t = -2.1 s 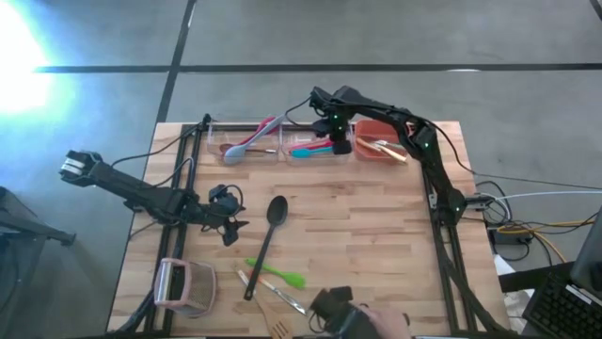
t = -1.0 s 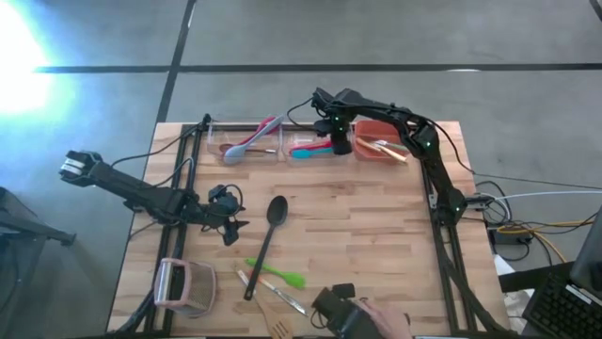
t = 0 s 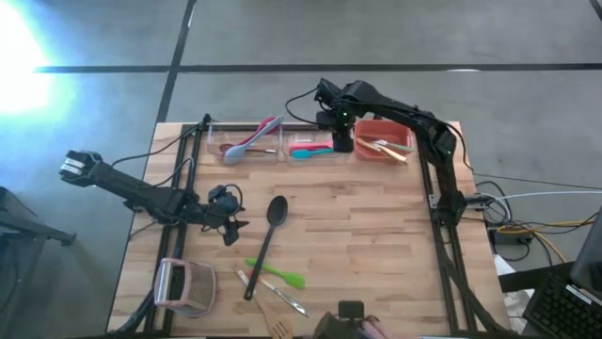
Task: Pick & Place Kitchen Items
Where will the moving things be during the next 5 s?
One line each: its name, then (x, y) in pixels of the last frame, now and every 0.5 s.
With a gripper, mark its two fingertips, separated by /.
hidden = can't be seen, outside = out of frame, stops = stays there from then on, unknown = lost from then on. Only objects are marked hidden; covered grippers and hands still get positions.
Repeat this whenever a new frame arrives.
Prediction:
robot's left gripper: (245, 210)/(249, 222) (246, 216)/(249, 228) (246, 219)/(249, 231) (245, 226)/(246, 238) (243, 228)/(244, 241) (231, 235)/(231, 248) (228, 238)/(227, 250) (228, 238)/(227, 250) (228, 238)/(227, 250) (232, 241)/(231, 253) (233, 239)/(233, 251)
robot's right gripper: (336, 139)/(335, 131) (339, 144)/(340, 136) (354, 160)/(355, 156) (338, 212)/(338, 211) (294, 260)/(294, 260) (274, 284)/(275, 281) (260, 294)/(262, 283) (264, 289)/(267, 278) (262, 288)/(265, 277) (272, 286)/(275, 275) (270, 274)/(270, 262)

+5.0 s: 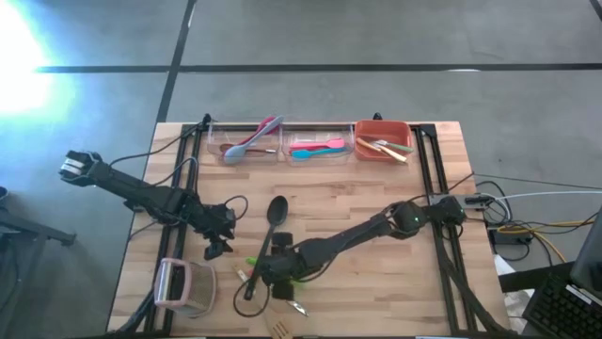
black serving spoon: (267, 243) (267, 243) (267, 243) (266, 242) (262, 238) (265, 228) (265, 228) (264, 229) (265, 229) (267, 224) (270, 215)
robot's left gripper: (233, 239)/(233, 251) (234, 237)/(233, 250) (234, 237)/(234, 249) (234, 237)/(233, 249) (234, 237)/(233, 249) (234, 237)/(234, 249) (234, 237)/(234, 249) (247, 229)/(245, 243) (263, 221)/(262, 234) (264, 227)/(264, 229) (262, 222)/(262, 223)
robot's right gripper: (270, 274)/(270, 262) (277, 258)/(272, 248) (269, 253)/(263, 243) (265, 250)/(260, 240) (262, 240)/(259, 233) (262, 234)/(262, 233) (274, 233)/(274, 232) (274, 228)/(274, 228) (276, 230)/(276, 230) (279, 228)/(279, 227) (295, 232)/(296, 220)

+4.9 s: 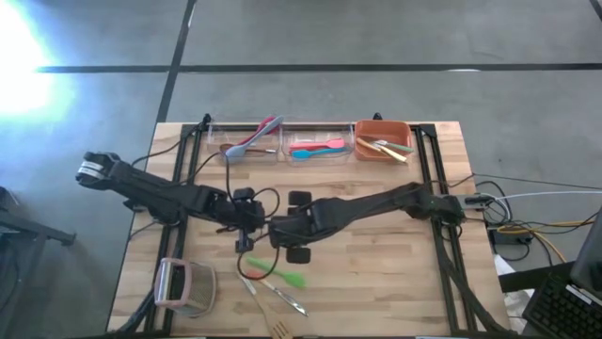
black serving spoon: (269, 220) (273, 196) (269, 150) (261, 134) (256, 121) (254, 121) (255, 124) stops
robot's left gripper: (263, 225)/(263, 225) (257, 200)/(257, 201) (255, 155)/(255, 155) (251, 138)/(251, 139) (245, 125)/(246, 125) (245, 123)/(246, 124) (239, 131)/(240, 132) (241, 130)/(243, 132) (240, 129)/(245, 135) (239, 123)/(246, 131) (253, 155)/(257, 165)
robot's right gripper: (289, 232)/(290, 221) (319, 227)/(323, 215) (342, 220)/(347, 211) (353, 217)/(358, 210) (348, 220)/(354, 213) stops

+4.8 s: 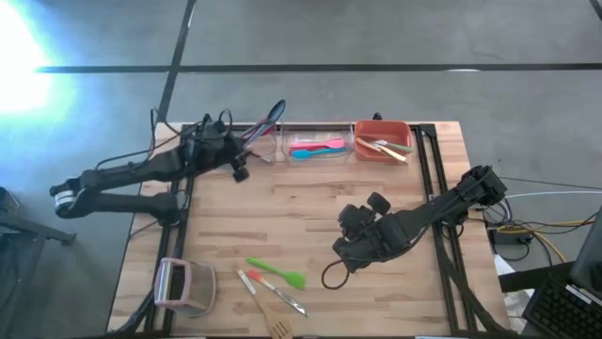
robot's left gripper: (247, 139)/(252, 149) (262, 196)/(263, 207) (250, 255)/(246, 267) (256, 273)/(251, 284) (254, 265)/(250, 276) (254, 267)/(250, 278) (256, 269)/(253, 280) (261, 260)/(259, 271) (263, 258)/(261, 269) (259, 263)/(257, 274) (276, 267)/(273, 278)

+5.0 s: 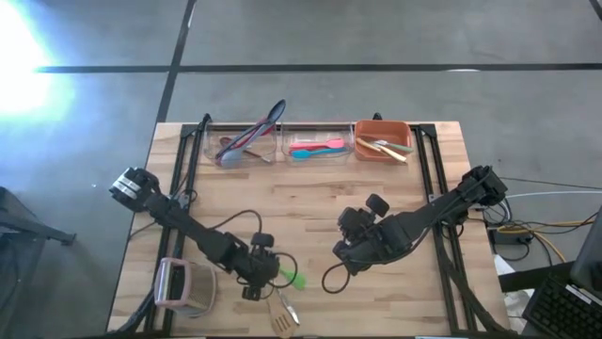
metal utensil with orange end: (279, 294) (279, 294) (280, 293) (280, 293) (280, 293) (283, 292) (292, 289) (290, 298) stops
robot's left gripper: (276, 267)/(273, 278) (275, 272)/(271, 283) (270, 272)/(267, 283) (264, 263)/(261, 274) (259, 260)/(255, 270) (261, 260)/(258, 269) (262, 263)/(261, 266) (265, 264)/(263, 269) (272, 266)/(267, 279) (274, 271)/(270, 284) (271, 271)/(267, 283)

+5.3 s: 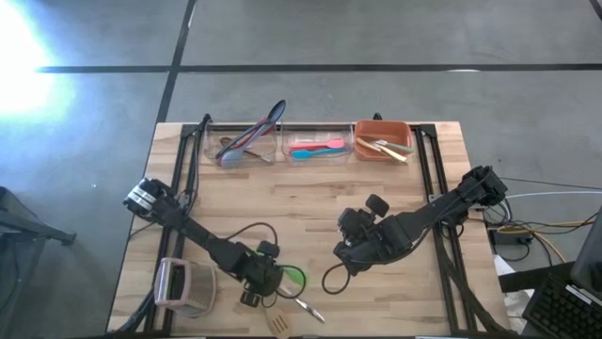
robot's right gripper: (345, 222)/(348, 217) (345, 222)/(348, 217) (345, 222)/(348, 217) (342, 224)/(345, 219) (305, 278)/(306, 272) (300, 304)/(300, 299) (313, 307)/(315, 300) (319, 314)/(322, 301) (321, 307)/(324, 295) (319, 304)/(321, 292) (319, 299)/(320, 295)

